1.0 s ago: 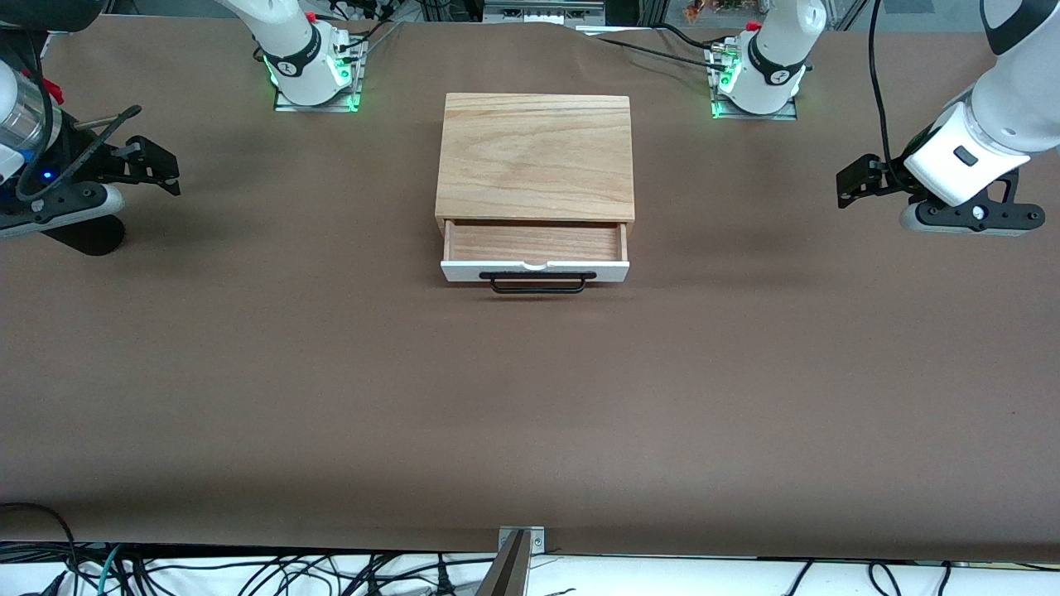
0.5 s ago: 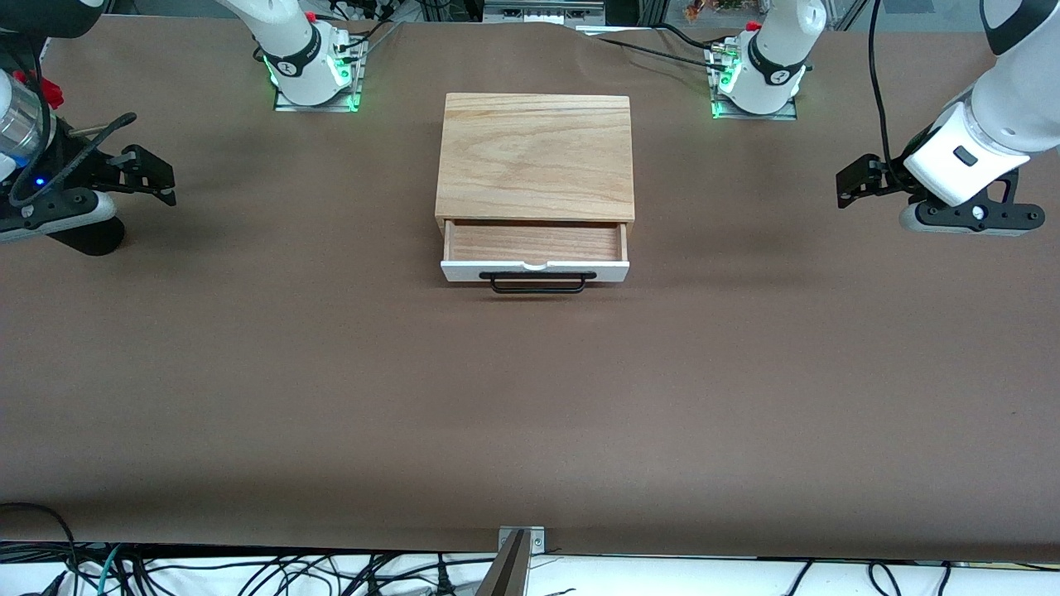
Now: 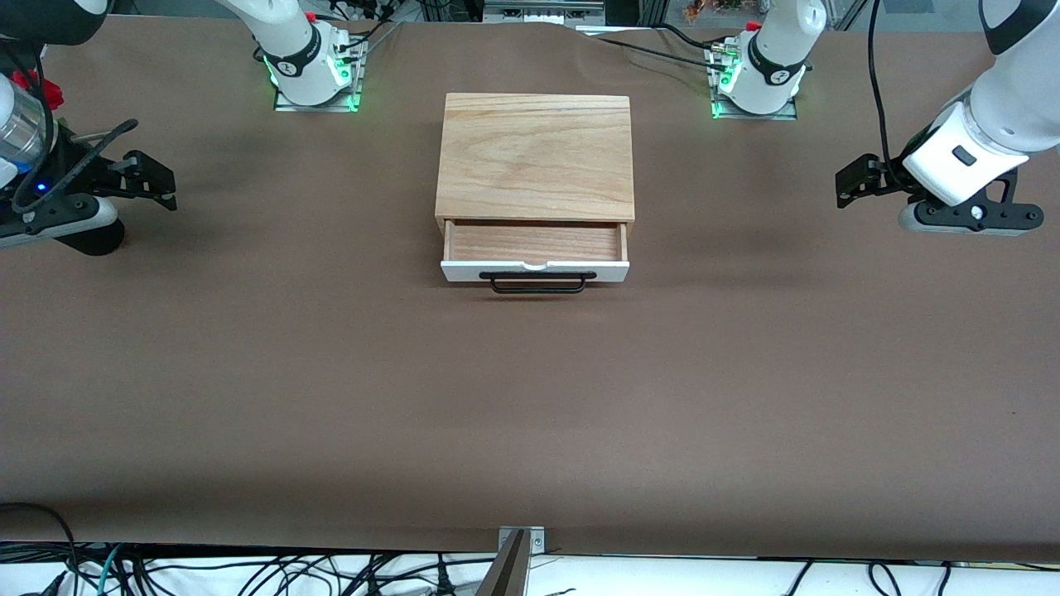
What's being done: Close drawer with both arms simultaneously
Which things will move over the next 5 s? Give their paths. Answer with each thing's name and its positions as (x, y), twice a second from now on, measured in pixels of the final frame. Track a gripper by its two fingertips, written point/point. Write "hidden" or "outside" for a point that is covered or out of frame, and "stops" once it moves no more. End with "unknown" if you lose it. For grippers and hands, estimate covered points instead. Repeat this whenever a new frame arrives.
robot's left gripper: (840, 201)/(906, 205) (840, 201)/(906, 205) (840, 205)/(906, 208) (830, 204)/(894, 208) (816, 207)/(879, 213) (793, 213)/(853, 221) (731, 244)/(785, 257) (657, 270)/(703, 281) (608, 275)/(652, 284) (596, 276)/(640, 284) (596, 273)/(640, 280)
robot's right gripper: (101, 220)/(171, 205) (104, 221)/(173, 205) (94, 204)/(162, 188) (101, 203)/(168, 186) (117, 200)/(183, 182) (158, 205)/(216, 183) (303, 262)/(345, 240) (415, 299)/(452, 282) (443, 301)/(478, 287) (447, 294)/(482, 281) (446, 286)/(480, 274)

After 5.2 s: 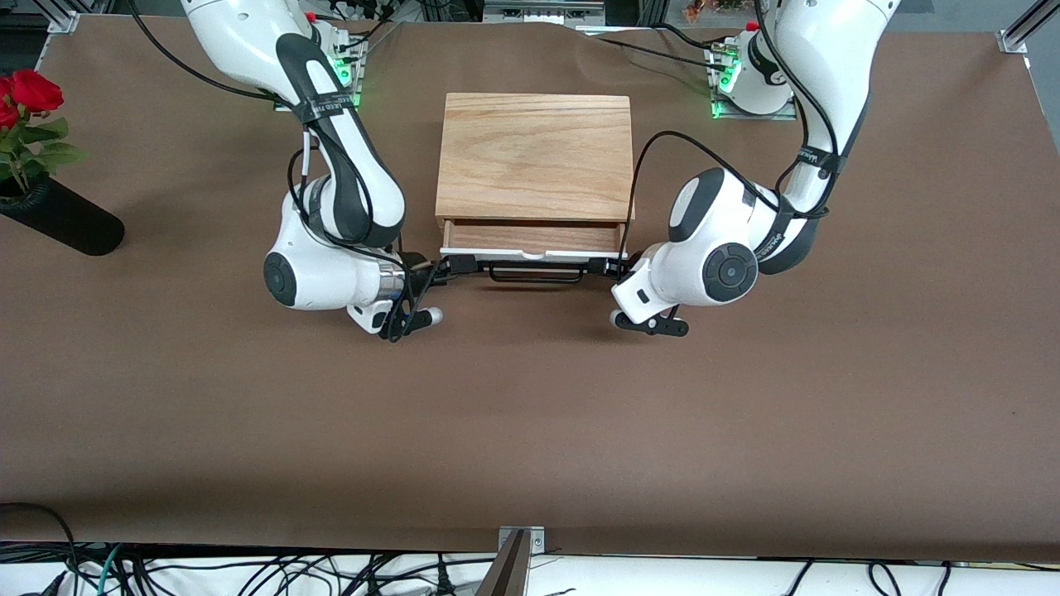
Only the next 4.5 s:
white-fronted wooden drawer: (535, 202) (535, 183) (535, 176) stops
robot's left gripper: (596, 269)/(639, 276) (599, 252)/(642, 260) (604, 236)/(647, 244) (604, 237)/(647, 244) (625, 268)/(671, 275) (705, 293)/(761, 300) (808, 271)/(876, 271) (842, 229)/(908, 231) stops
robot's right gripper: (445, 279)/(479, 267) (441, 256)/(474, 244) (435, 239)/(467, 228) (424, 244)/(458, 231) (317, 299)/(361, 284) (178, 299)/(236, 285) (129, 240)/(191, 227) (118, 229)/(180, 216) (97, 202)/(167, 189) (90, 197)/(158, 187)

